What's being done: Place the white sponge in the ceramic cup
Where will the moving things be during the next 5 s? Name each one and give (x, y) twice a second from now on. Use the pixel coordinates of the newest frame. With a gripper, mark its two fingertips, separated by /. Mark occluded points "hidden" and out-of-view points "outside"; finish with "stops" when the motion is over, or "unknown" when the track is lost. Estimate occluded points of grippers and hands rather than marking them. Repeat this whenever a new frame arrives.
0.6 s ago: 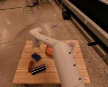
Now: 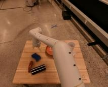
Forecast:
blue sponge: (36, 57) (36, 57) (36, 57) (36, 57) (36, 57) (36, 57) (36, 57) (36, 57) (37, 57) (36, 56) (34, 54)
robot's right gripper: (40, 52)/(32, 50) (40, 52)/(32, 50) (40, 52)/(32, 50) (40, 52)/(32, 50) (38, 52)/(30, 51) (36, 54)/(27, 55) (37, 53)/(29, 55) (37, 55)/(28, 57) (38, 55)/(29, 58) (35, 56)/(32, 57) (32, 52)/(32, 52)

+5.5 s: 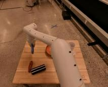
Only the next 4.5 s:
blue sponge: (32, 49) (33, 45) (35, 45) (44, 43) (55, 40) (66, 40) (72, 40) (73, 41) stops
robot's right gripper: (31, 47)/(30, 47) (32, 43)/(31, 43) (32, 43)/(31, 43) (43, 41)/(42, 41) (55, 37)/(54, 37) (66, 37)/(65, 37) (72, 37)/(71, 36) (73, 38)/(72, 37) (75, 39)/(71, 38) (78, 38)/(68, 36)

